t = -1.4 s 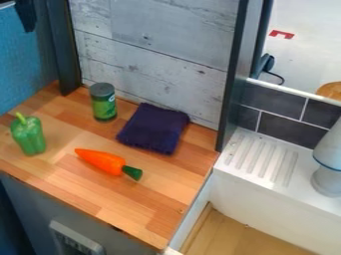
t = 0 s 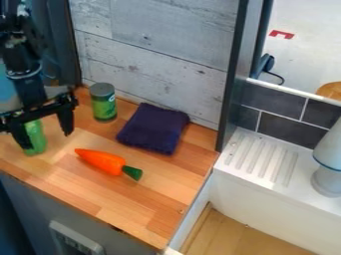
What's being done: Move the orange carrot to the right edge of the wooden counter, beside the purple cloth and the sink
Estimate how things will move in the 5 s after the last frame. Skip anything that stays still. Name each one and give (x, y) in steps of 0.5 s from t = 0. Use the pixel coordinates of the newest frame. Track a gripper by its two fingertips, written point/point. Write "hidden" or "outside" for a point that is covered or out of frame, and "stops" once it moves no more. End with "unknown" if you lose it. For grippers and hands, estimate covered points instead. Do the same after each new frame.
orange toy carrot: (109, 163) (109, 163) (109, 163) (108, 164) (103, 167) (108, 164) (113, 156) (144, 147) (203, 158) stops
black robot gripper: (28, 149)/(68, 135) (54, 168)/(87, 148) (76, 183)/(104, 160) (87, 184)/(113, 161) (93, 179)/(118, 158) (97, 180)/(122, 162) (101, 171)/(127, 160) (131, 159)/(158, 154) (190, 168)/(218, 167) (190, 166)/(216, 168) (189, 167)/(214, 171)

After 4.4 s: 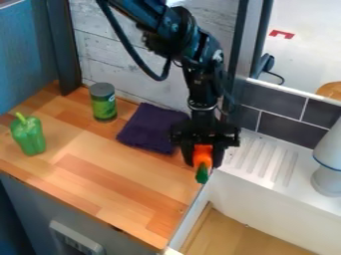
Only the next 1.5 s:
orange toy carrot: (202, 157) (202, 159) (199, 162) (194, 162)
black robot gripper: (190, 166)/(216, 167) (189, 167)/(215, 170) (185, 168)/(216, 173) (177, 166)/(213, 172)

